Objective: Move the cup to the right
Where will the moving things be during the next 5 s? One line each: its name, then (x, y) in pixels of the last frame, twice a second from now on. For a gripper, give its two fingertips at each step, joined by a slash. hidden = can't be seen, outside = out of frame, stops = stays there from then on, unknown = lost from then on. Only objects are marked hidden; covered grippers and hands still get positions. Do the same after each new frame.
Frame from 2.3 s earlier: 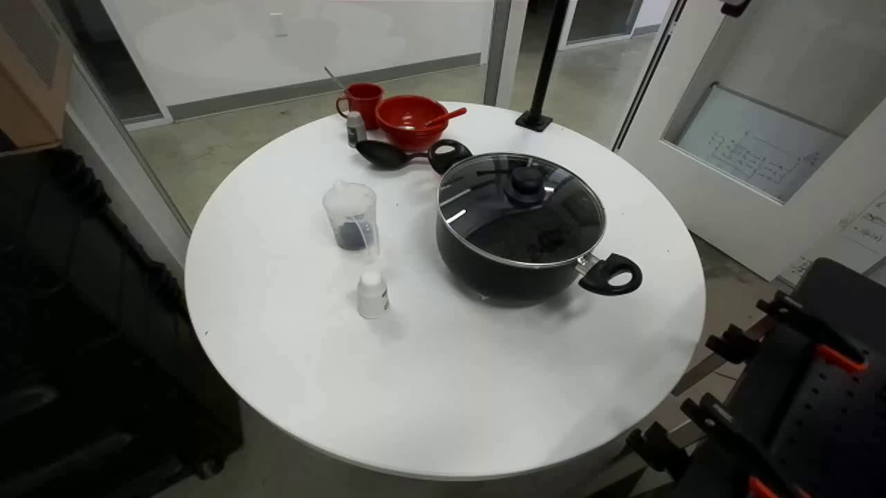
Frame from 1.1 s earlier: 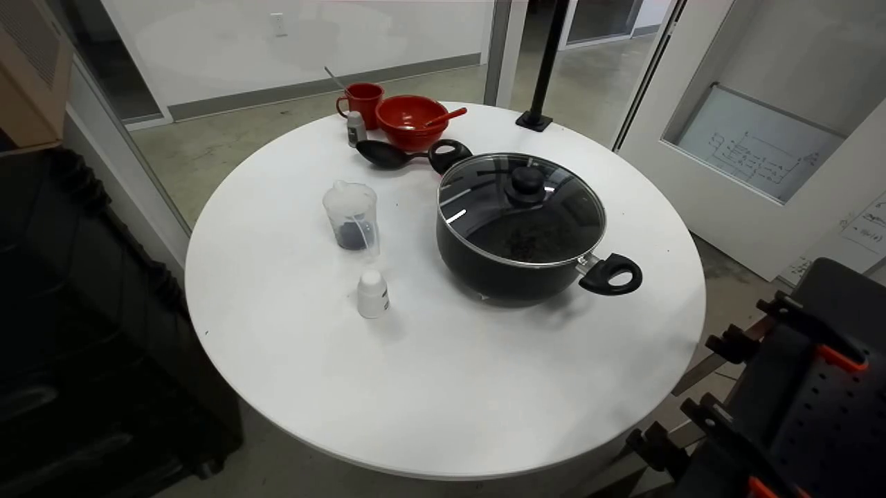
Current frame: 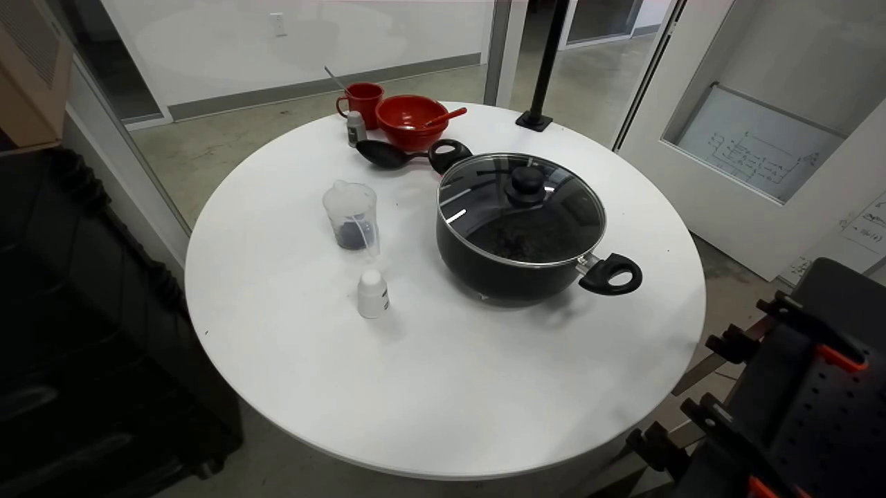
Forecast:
gripper: outside outside outside (323, 26)/(318, 55) (327, 104)/(334, 138) (340, 142)/(354, 185) (329, 123)/(334, 170) (333, 147)/(338, 193) (331, 146)/(329, 189) (319, 166)/(316, 208) (328, 183)/(325, 223)

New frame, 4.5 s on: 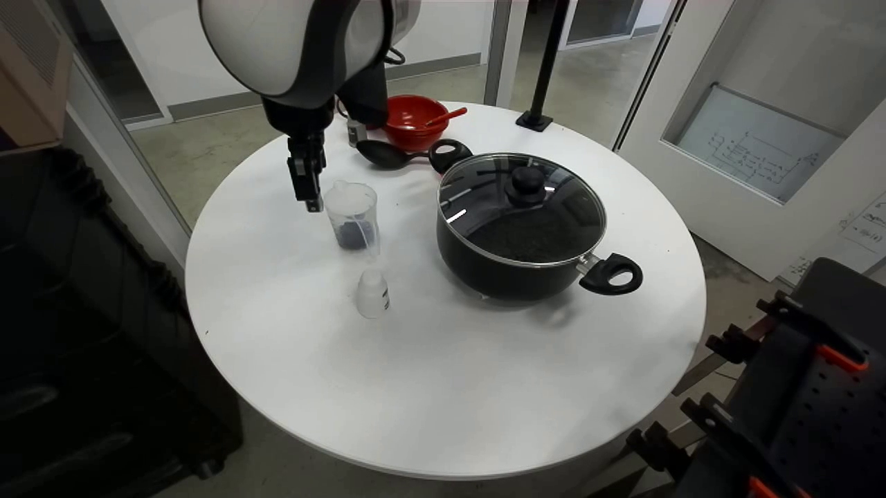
clear plastic measuring cup: (353, 217) (364, 212) (375, 206) (382, 203) (374, 207) (371, 211) (381, 216) stops
gripper: (319, 167)/(316, 208) (328, 185)/(326, 224) (326, 193)/(323, 221) (317, 181)/(314, 221) (318, 174)/(315, 214) (339, 184)/(335, 223) (358, 190)/(354, 229) (362, 179)/(357, 219) (368, 176)/(365, 217) (379, 182)/(379, 225) (401, 186)/(403, 228)

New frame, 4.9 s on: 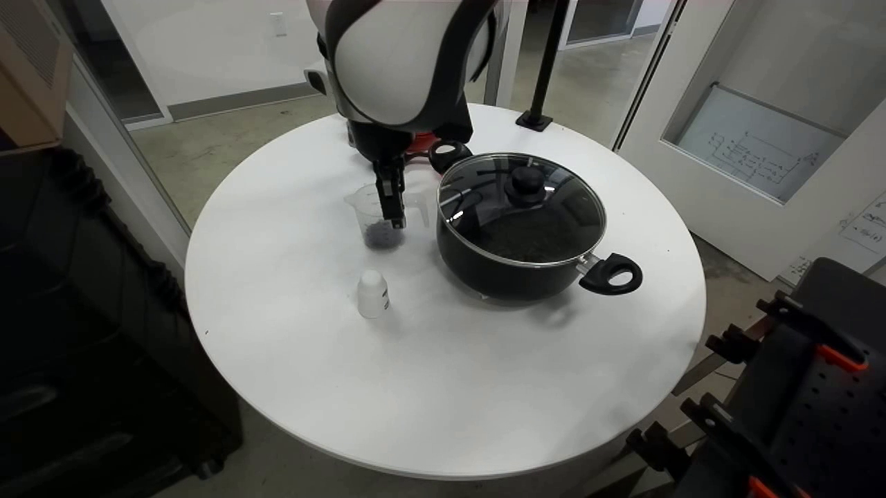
clear plastic measuring cup: (382, 216) (382, 216) (382, 216) (382, 216) (382, 216) (383, 214) (382, 194) (380, 144) (409, 94) (439, 44) (476, 34)
gripper: (396, 183)/(398, 225) (398, 188)/(401, 230) (384, 189)/(389, 232) (380, 187)/(385, 227) (376, 209)/(383, 245) (382, 225)/(385, 238) (386, 203)/(386, 205) (369, 147)/(369, 149) (351, 46)/(351, 47) outside (490, 31)/(489, 31)

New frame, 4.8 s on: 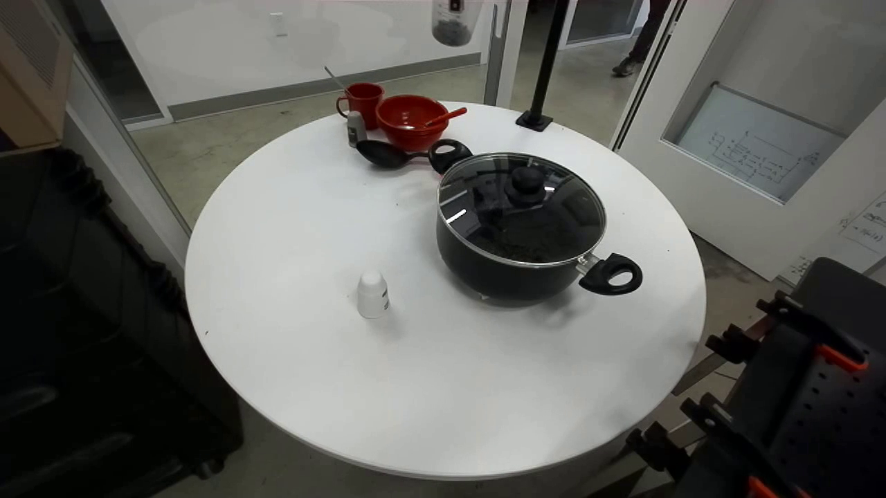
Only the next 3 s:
clear plastic measuring cup: (457, 14) (506, 64) (554, 115) (568, 149) (576, 180) stops
gripper: (458, 9)/(458, 10) (525, 59)/(525, 60) (554, 115)/(554, 116) (572, 163)/(572, 164) (570, 181)/(568, 182) (575, 173)/(560, 186) (579, 132)/(555, 153)

